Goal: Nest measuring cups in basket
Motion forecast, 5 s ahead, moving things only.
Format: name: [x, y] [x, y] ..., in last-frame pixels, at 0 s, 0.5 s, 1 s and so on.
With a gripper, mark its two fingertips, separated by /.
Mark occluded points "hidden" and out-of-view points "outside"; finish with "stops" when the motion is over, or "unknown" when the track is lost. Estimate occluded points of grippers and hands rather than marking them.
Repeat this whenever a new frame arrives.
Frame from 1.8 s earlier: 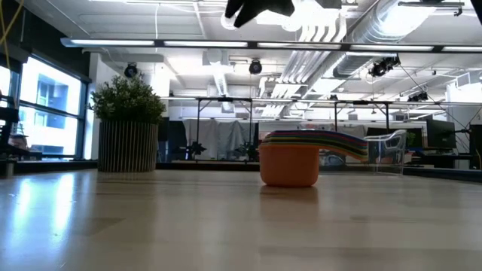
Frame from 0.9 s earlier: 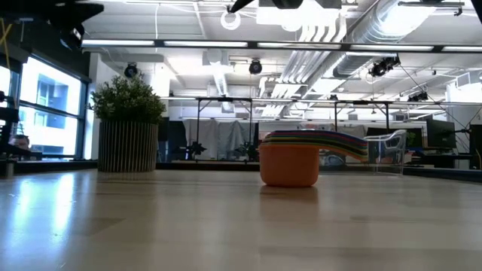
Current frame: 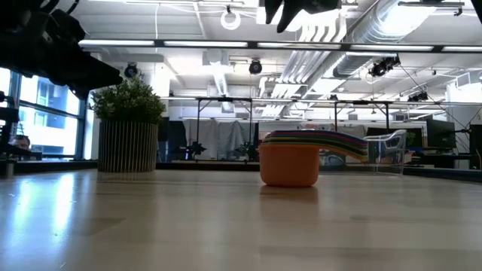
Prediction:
robot's right gripper: [269, 25]/[278, 32] [289, 32]/[298, 37] [303, 27]/[311, 32] [321, 54]/[337, 63] [314, 99]/[339, 113] [311, 133]/[335, 146] [308, 155]/[333, 162] [311, 163]/[333, 169] [321, 165]/[331, 168] [320, 165]/[331, 168] [316, 162]/[328, 165]

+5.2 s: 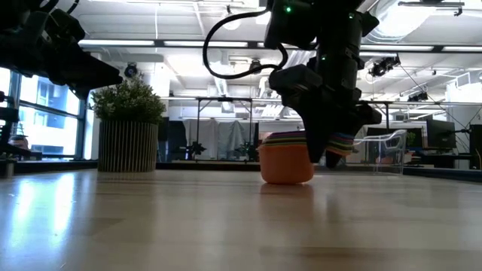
stack of colorful measuring cups: [297, 154] [291, 152] [299, 152] [306, 153] [309, 154] [312, 155] [314, 157] [314, 156] [314, 150] [318, 134] [330, 111]
robot's right gripper: [316, 162]/[328, 165] [306, 157]/[318, 161] [306, 147]/[319, 151] [320, 153]/[333, 156] [327, 159]/[343, 163] [323, 160]/[346, 164] [328, 161]/[342, 163] [329, 160]/[342, 163] [327, 155]/[341, 159] [328, 141]/[340, 144] [341, 110]/[351, 113]

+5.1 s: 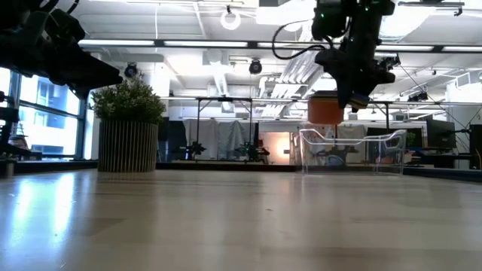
stack of colorful measuring cups: [333, 106] [338, 127] [342, 147] [344, 157] stops
robot's right gripper: [344, 109]/[353, 111] [350, 126]/[356, 128] [359, 147]/[363, 148] [363, 153]/[367, 154] [360, 148]/[367, 150] [316, 78]/[323, 90] [332, 44]/[331, 64] [366, 51]/[360, 66] [368, 79]/[363, 88] [370, 79]/[364, 94] [370, 79]/[364, 94]

